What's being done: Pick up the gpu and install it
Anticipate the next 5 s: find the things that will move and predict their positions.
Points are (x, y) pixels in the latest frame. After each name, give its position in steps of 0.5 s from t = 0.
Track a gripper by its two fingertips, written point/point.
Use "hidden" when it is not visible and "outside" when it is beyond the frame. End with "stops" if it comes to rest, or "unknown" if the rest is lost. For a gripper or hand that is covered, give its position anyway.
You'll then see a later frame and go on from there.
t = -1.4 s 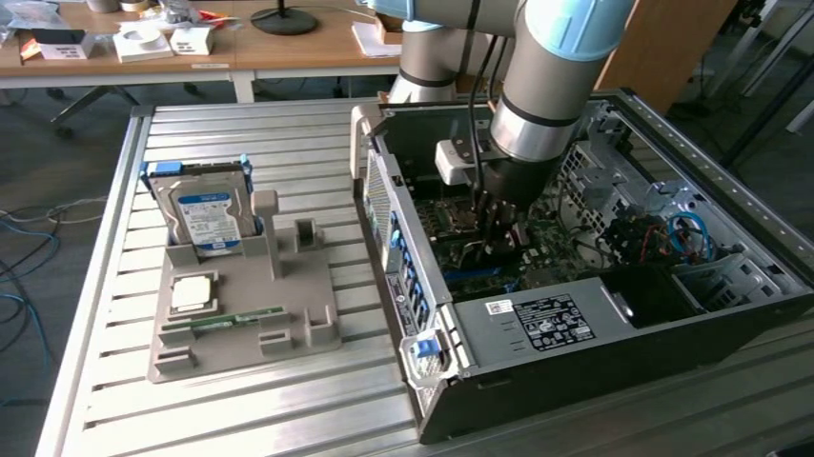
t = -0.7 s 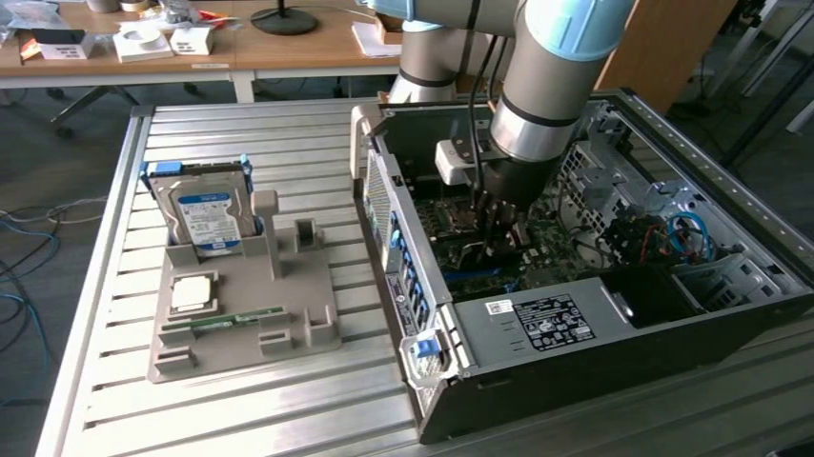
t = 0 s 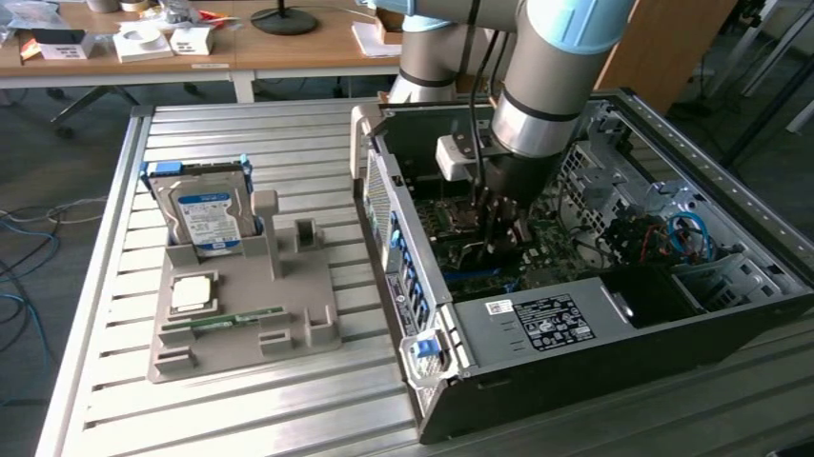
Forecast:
gripper: (479, 244)/(486, 258) (481, 238)/(488, 253) (484, 230)/(491, 245) (488, 219)/(495, 234) (494, 203)/(502, 218) (494, 203)/(502, 218) (494, 203)/(502, 218) (494, 203)/(502, 218) (497, 209)/(498, 211) stops

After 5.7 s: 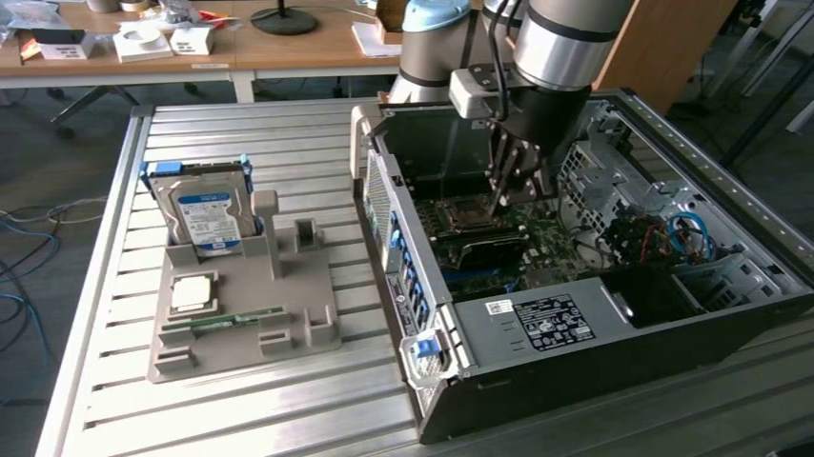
gripper: (497, 212)/(497, 213) (496, 216)/(496, 216) (495, 218)/(495, 218) (493, 219)/(493, 219) (492, 221)/(492, 221) (490, 225)/(491, 226) (490, 226)/(490, 226) (486, 224)/(487, 225) (484, 228)/(484, 229) stops

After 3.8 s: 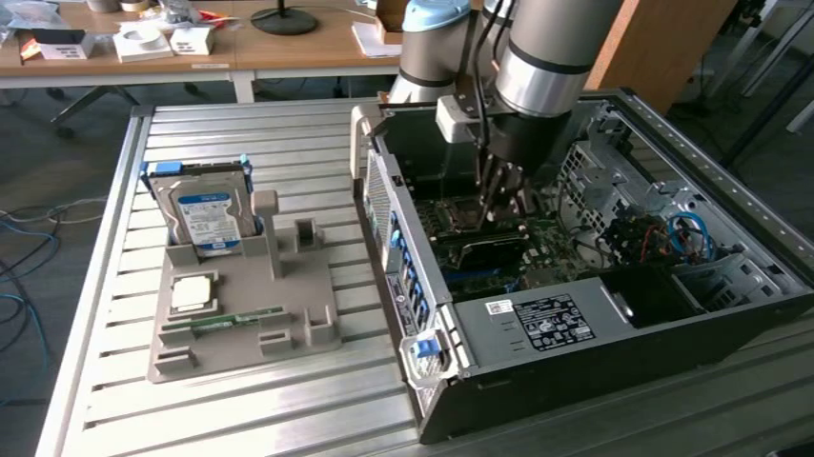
gripper: (485, 227)/(485, 227) (483, 230)/(483, 230) (481, 231)/(482, 231) (478, 233)/(478, 234) (477, 236)/(477, 236) stops

